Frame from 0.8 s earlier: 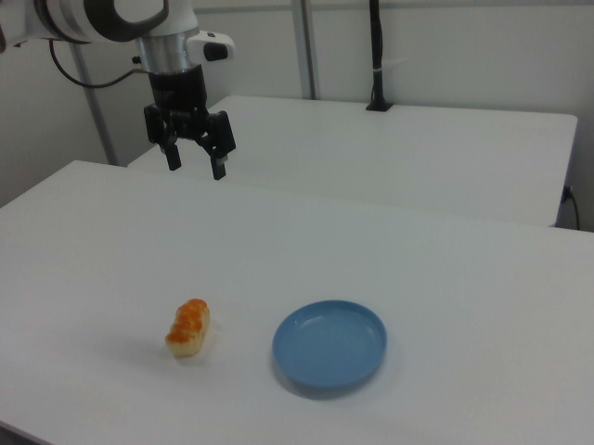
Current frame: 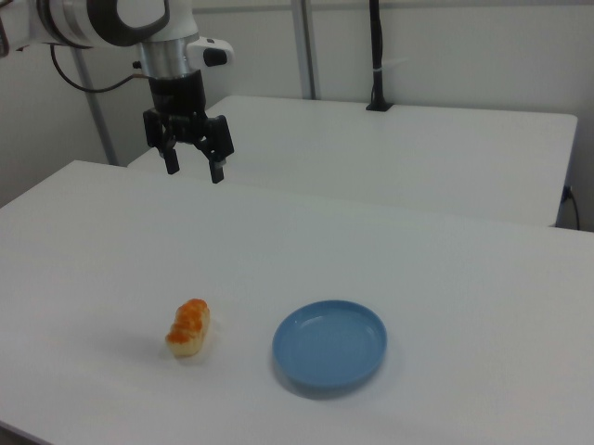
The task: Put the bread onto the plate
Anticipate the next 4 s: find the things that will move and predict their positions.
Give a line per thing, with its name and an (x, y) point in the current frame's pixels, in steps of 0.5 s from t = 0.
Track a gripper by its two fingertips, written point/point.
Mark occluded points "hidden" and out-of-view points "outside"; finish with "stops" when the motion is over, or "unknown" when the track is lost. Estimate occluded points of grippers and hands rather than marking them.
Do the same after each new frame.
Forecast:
toasted bread roll: (188, 327) (188, 327) (188, 327) (190, 323) (196, 308) (243, 301) (326, 309) (332, 322) (336, 333)
gripper: (219, 181)/(178, 173) (201, 205)/(160, 199) (195, 269)/(151, 267) (209, 314)/(167, 316) (204, 325)/(181, 327) (251, 273)/(228, 274) (352, 322)/(328, 322) (362, 322)/(319, 322) (299, 233)/(257, 227)

